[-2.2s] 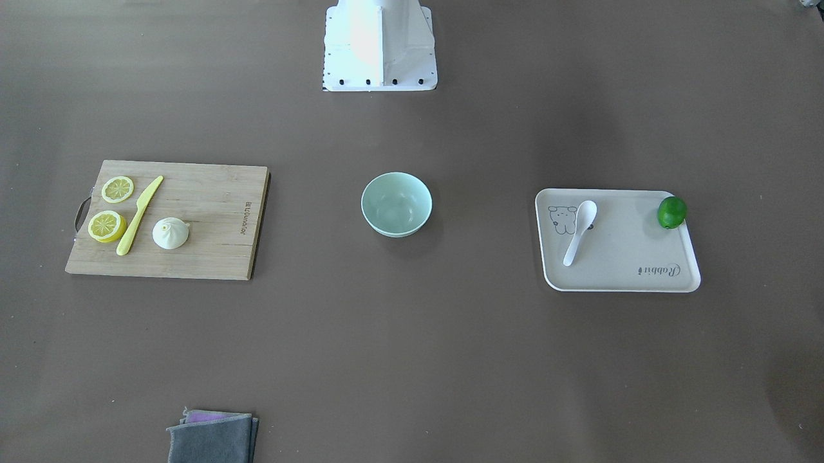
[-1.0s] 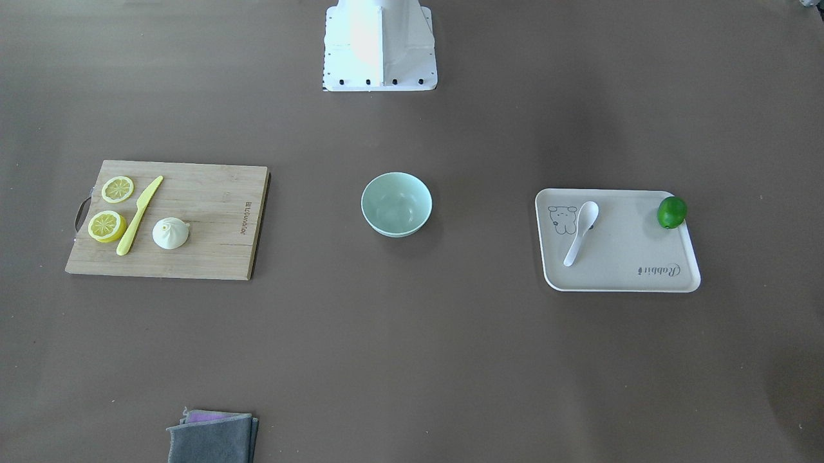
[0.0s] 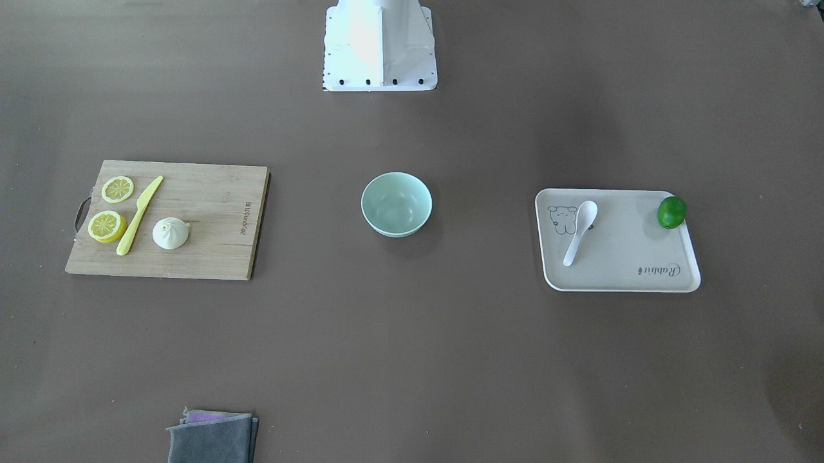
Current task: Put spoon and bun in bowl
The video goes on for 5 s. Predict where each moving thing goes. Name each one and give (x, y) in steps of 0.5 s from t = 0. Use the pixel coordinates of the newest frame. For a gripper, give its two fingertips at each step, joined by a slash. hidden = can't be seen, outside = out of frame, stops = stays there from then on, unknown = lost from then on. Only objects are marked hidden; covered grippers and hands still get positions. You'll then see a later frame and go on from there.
white spoon: (581, 229) (581, 229) (581, 229) (581, 229) (581, 229) (581, 229) (581, 229) (581, 228) (582, 227) (577, 223) (556, 213)
robot's left gripper: outside outside outside (779, 211)/(725, 198) (688, 240)/(641, 220) (617, 254)/(575, 233) (597, 260)/(557, 242) (587, 258)/(558, 244) (578, 252)/(567, 247) (583, 241)/(575, 237) (570, 228)/(562, 226)
robot's right gripper: outside outside outside outside outside (27, 199)/outside (61, 203)/(8, 220) (82, 204)/(30, 221) (84, 203)/(33, 220) (105, 201)/(54, 217) (170, 200)/(121, 212)

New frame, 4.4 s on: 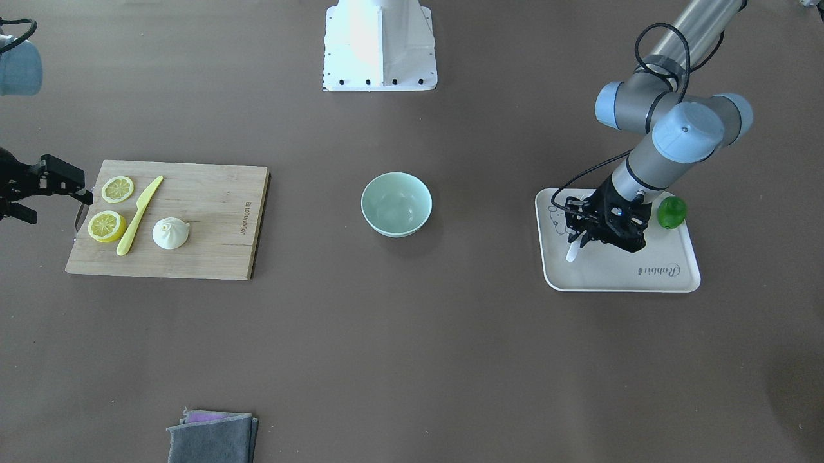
white spoon: (583, 226) (563, 216) (542, 206) (521, 195) (482, 190) (430, 193) (415, 203) (400, 213) (395, 217) stops
white bun: (170, 233) (170, 233) (170, 233) (170, 233) (176, 228) (191, 217) (203, 211) (216, 205) (258, 196) (316, 184) (355, 188)
robot's left gripper: (577, 246)/(570, 242) (582, 230)/(574, 227) (546, 225)/(537, 223) (523, 221)/(514, 219) (486, 214)/(477, 213) (429, 216)/(420, 214) (406, 234)/(397, 232) (396, 223)/(388, 222) (425, 230)/(384, 221) (546, 264)/(495, 251) (663, 269)/(606, 260)
robot's right gripper: (91, 201)/(39, 218) (153, 200)/(103, 213) (192, 210)/(145, 221) (191, 227)/(153, 235) (185, 224)/(174, 226) (200, 210)/(189, 213) (209, 204)/(201, 206) (222, 198)/(215, 201) (253, 191)/(245, 194) (323, 176)/(316, 179) (367, 185)/(359, 187)

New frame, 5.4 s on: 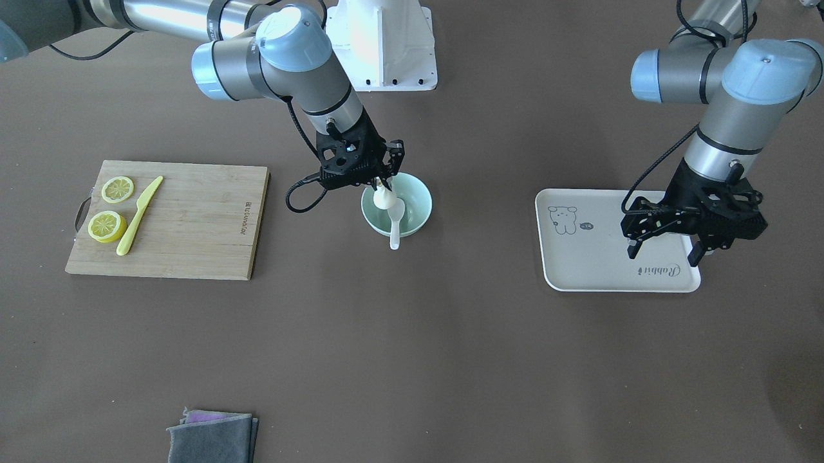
robot's left gripper: (688, 264)/(632, 256) (692, 266)/(636, 258) (694, 265)/(638, 257) (696, 265)/(640, 257) (706, 266)/(649, 259) (754, 261)/(694, 255) outside/(817, 221) outside outside stops
robot's right gripper: (390, 192)/(383, 194) (398, 198)/(391, 199) (417, 191)/(382, 200) (402, 184)/(356, 195) (339, 183)/(290, 195) (179, 202)/(127, 209) (22, 211)/outside outside outside outside outside

